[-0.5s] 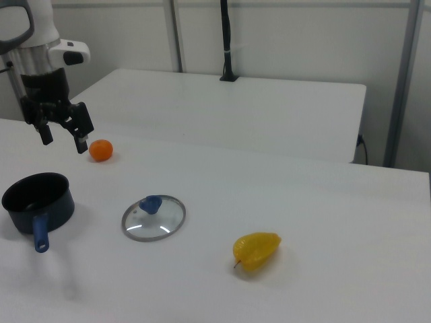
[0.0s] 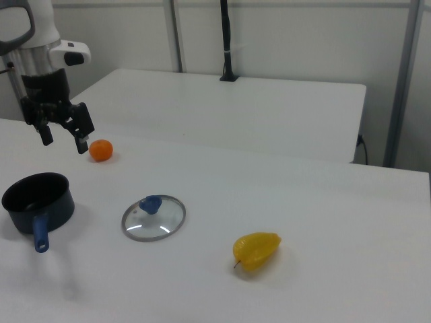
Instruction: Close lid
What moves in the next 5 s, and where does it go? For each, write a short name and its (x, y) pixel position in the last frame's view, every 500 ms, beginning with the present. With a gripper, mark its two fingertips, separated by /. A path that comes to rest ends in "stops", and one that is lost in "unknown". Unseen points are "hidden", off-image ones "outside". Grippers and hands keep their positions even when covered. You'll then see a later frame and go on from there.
glass lid with blue knob: (154, 217) (154, 217) (154, 217) (154, 217) (154, 217) (153, 208) (152, 199) (128, 185) (66, 164) (38, 181) (31, 186)
robot gripper: (48, 144)/(83, 153) (83, 160)/(114, 172) (118, 176)/(144, 191) (130, 189)/(153, 203) (141, 203)/(160, 214) (141, 196)/(159, 206) (141, 187)/(156, 196) (118, 173)/(132, 182) (56, 152)/(69, 160) (26, 167)/(40, 175) (19, 173)/(32, 180)

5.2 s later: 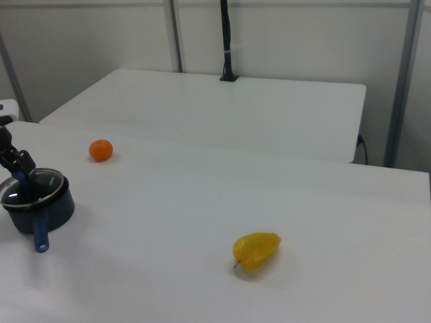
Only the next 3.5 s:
robot gripper: (18, 174)/(32, 181) (20, 176)/(33, 183) (21, 177)/(34, 184) (22, 178)/(35, 185) (23, 177)/(38, 185) (36, 165)/(57, 171) (49, 152)/(75, 158) (62, 140)/(94, 145)

